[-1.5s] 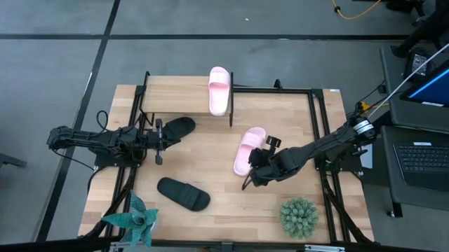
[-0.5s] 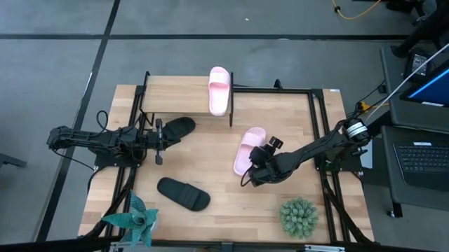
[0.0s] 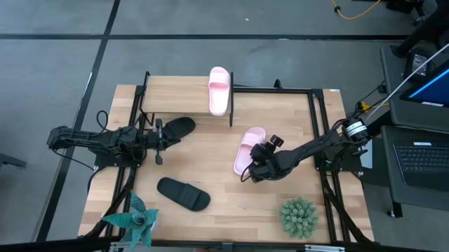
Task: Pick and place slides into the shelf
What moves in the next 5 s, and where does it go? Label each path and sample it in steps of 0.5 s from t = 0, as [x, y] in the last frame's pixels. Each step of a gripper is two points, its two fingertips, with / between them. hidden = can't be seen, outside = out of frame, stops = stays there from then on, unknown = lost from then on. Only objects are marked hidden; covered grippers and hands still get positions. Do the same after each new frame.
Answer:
pink slide sandal: [249, 151] [249, 150] [250, 149] [248, 150] [241, 155] [239, 151] [239, 149] stops
robot's left gripper: [181, 141]/[181, 141] [181, 141]/[181, 141] [181, 141]/[181, 141] [181, 141]/[181, 141] [180, 140]/[180, 140] [182, 137]/[182, 137] [188, 140]/[188, 140] [192, 147]/[192, 147] [199, 143]/[199, 143] [215, 147]/[215, 147] [224, 143]/[224, 143]
robot's right gripper: [257, 150]/[261, 145] [258, 145]/[262, 141] [258, 144]/[261, 140] [257, 143]/[257, 142] [246, 145]/[246, 144] [246, 140]/[246, 140] [246, 137]/[246, 137] stops

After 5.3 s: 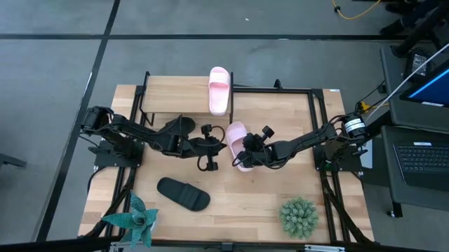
robot's left gripper: [226, 145]/[226, 145] [226, 143]/[227, 148] [230, 144]/[231, 150] [232, 143]/[233, 149] [233, 140]/[234, 146] [236, 142]/[237, 147] [234, 139]/[236, 145] [232, 136]/[234, 142] [232, 138]/[234, 143] [231, 136]/[233, 141] [231, 138]/[231, 138]

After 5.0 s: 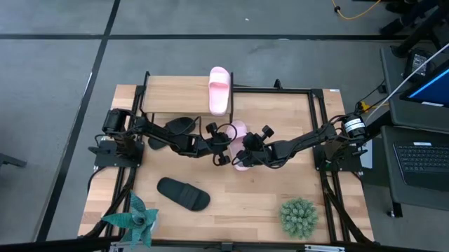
pink slide sandal: [239, 146] [238, 146] [236, 146] [234, 148] [231, 151] [228, 146] [219, 128] [205, 106] [197, 90] [193, 84] [195, 85]
robot's left gripper: [231, 138]/[231, 138] [230, 138]/[230, 138] [229, 138]/[229, 138] [225, 135]/[225, 135] [227, 142]/[227, 142] [225, 140]/[225, 140] [210, 117]/[210, 117] [197, 98]/[197, 98] [191, 83]/[191, 83] [185, 74]/[185, 74] [189, 78]/[189, 78]
robot's right gripper: [246, 135]/[246, 135] [246, 136]/[246, 135] [241, 138]/[243, 136] [238, 142]/[239, 140] [240, 146]/[240, 145] [254, 142]/[254, 142] [253, 143]/[253, 143] [253, 143]/[253, 143] [246, 142]/[246, 142] stops

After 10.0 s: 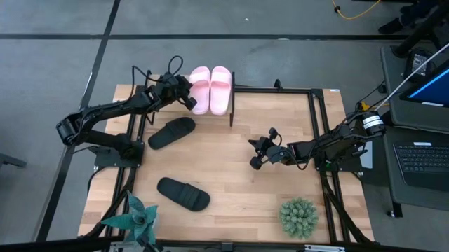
robot's left gripper: [192, 85]/[192, 85] [192, 85]/[192, 85] [190, 83]/[194, 87] [186, 81]/[190, 86] [180, 94]/[184, 98] [179, 111]/[181, 116] [177, 120]/[178, 126] stops

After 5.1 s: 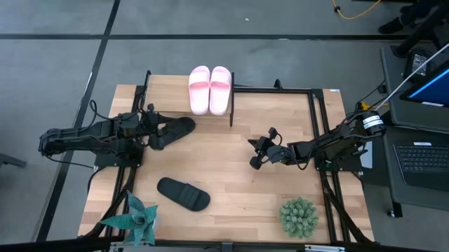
robot's left gripper: [177, 120]/[178, 126] [177, 120]/[178, 126] [177, 120]/[178, 126] [179, 132]/[179, 138] [181, 139]/[179, 145] [183, 152]/[183, 152] [183, 159]/[183, 159] [182, 167]/[182, 168] [183, 171]/[183, 171] [183, 181]/[183, 181] [182, 187]/[182, 187]

